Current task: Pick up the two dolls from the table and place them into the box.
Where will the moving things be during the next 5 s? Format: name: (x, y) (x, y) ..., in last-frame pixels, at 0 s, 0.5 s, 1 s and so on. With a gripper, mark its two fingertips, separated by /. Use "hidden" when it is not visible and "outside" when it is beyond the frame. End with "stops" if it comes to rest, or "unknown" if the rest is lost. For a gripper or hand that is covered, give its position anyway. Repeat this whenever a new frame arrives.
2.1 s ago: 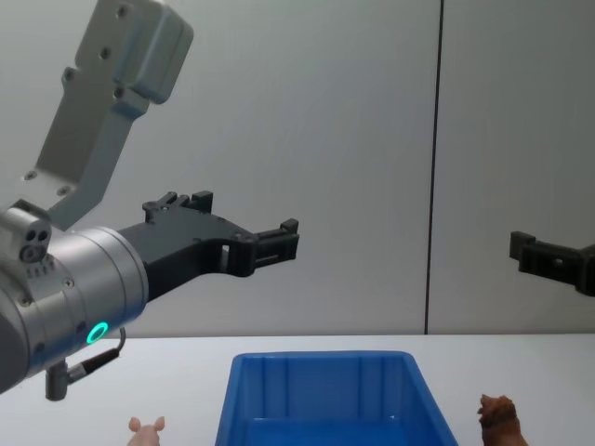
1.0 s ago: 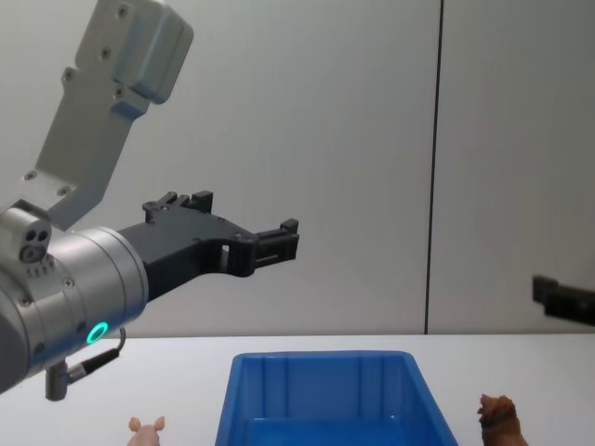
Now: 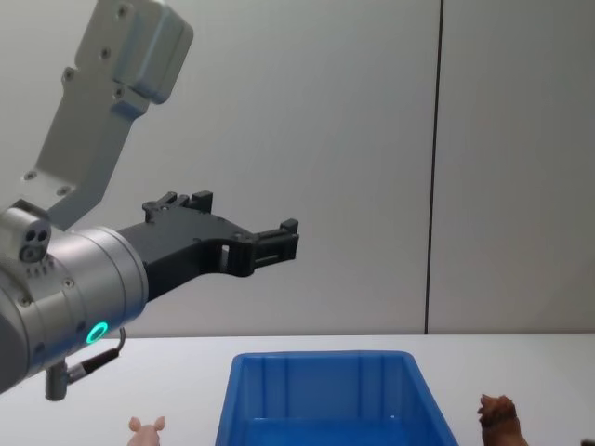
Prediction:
blue toy figure: hidden hidden hidden (572, 416) (516, 360) (454, 351) (383, 412) (347, 423) (340, 414) stops
right gripper: (586, 444)/(593, 422) outside outside outside outside (440, 361)/(484, 344) (370, 399)/(419, 368) (366, 407)/(424, 367) (435, 404)/(500, 369) outside outside

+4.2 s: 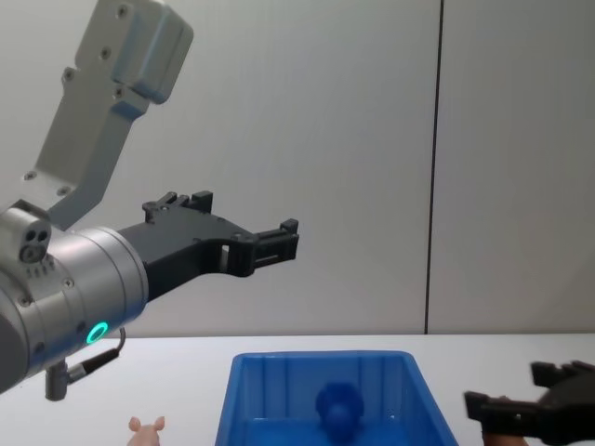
blue toy figure: (339, 413) (339, 413) (339, 413) (339, 413) (339, 413) (339, 413) (339, 413) (321, 421) (303, 429) (289, 435) (289, 435)
brown toy lion: (505, 437) (506, 437) (507, 437) (505, 427) (492, 378) (421, 399) (336, 439) (328, 441) (320, 443) (314, 444) (314, 444)
left gripper: (205, 202)/(291, 236) (205, 202)/(291, 236) (205, 202)/(291, 236) (205, 202)/(291, 236) (205, 202)/(291, 236) (205, 202)/(291, 236) (205, 202)/(291, 236) (205, 202)/(291, 236) (205, 202)/(291, 237) (199, 205)/(286, 240) (149, 246)/(241, 280)
right gripper: (470, 406)/(536, 374) outside outside outside (491, 402)/(538, 387) (425, 385)/(467, 366) (342, 363)/(377, 340) (394, 363)/(439, 336) (445, 363)/(500, 332) (492, 362)/(554, 329) (510, 362)/(572, 329)

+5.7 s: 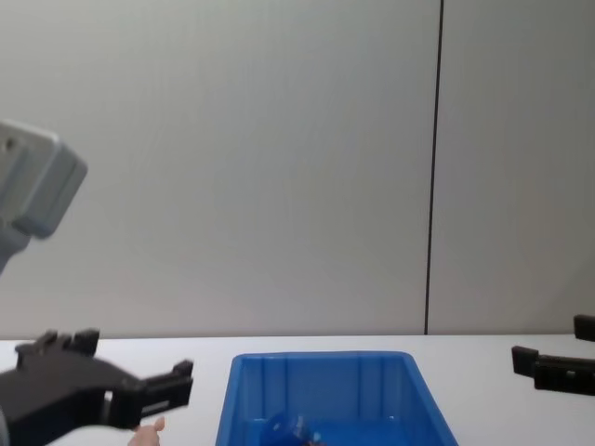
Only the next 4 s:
blue toy figure: (289, 435) (289, 435) (289, 435) (289, 435) (289, 435) (289, 435) (289, 435) (307, 415) (316, 417)
brown toy lion: (314, 444) (314, 444) (314, 444) (314, 444) (314, 444) (314, 444) (314, 444) (359, 444) (363, 444)
pink toy pig: (144, 441) hidden (144, 441) (145, 441) (147, 425) (181, 360) (237, 270) (297, 438) (302, 438)
left gripper: (89, 342)/(185, 378) (84, 403)/(177, 429) (92, 434)/(172, 444) (111, 442)/(160, 444) (118, 433)/(156, 442) (152, 368)/(190, 386) (207, 276)/(245, 296) (263, 269)/(326, 300) (247, 239)/(331, 280)

